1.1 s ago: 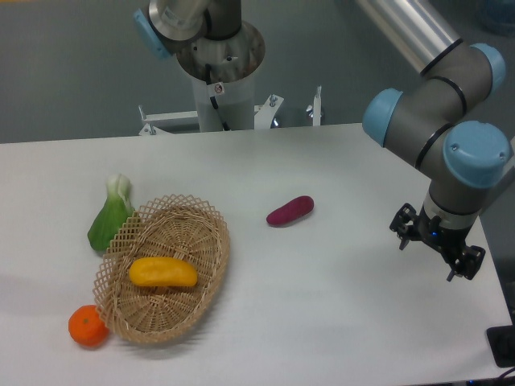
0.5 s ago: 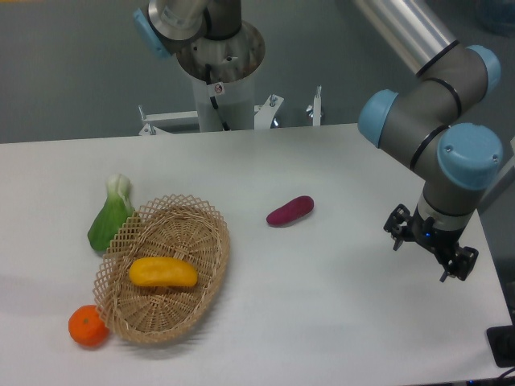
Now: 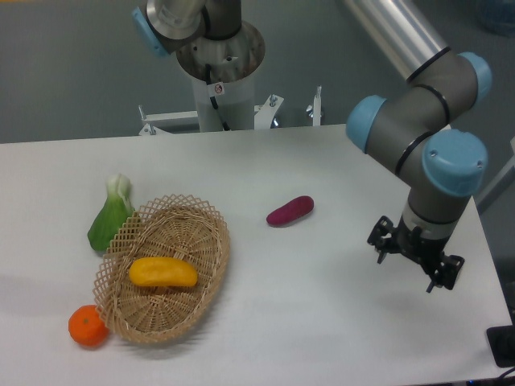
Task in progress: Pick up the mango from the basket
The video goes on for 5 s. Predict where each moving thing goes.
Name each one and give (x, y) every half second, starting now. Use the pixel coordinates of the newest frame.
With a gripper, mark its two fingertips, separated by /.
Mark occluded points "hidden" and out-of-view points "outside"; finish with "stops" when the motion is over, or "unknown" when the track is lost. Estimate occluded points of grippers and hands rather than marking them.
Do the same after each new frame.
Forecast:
yellow mango: (163, 272) (163, 272) (163, 272) (163, 272) (163, 272) (163, 272) (165, 274) (197, 276) (239, 277) (334, 274) (398, 269)
gripper: (430, 285)/(384, 259) (363, 295)/(321, 268) (270, 299)/(238, 267) (205, 292)/(182, 256) (189, 284)/(171, 247) (185, 287)/(169, 251) (178, 277)/(173, 266) (186, 273)/(181, 263) (256, 277)/(247, 268) (354, 268)/(341, 261) (415, 263)/(402, 255)

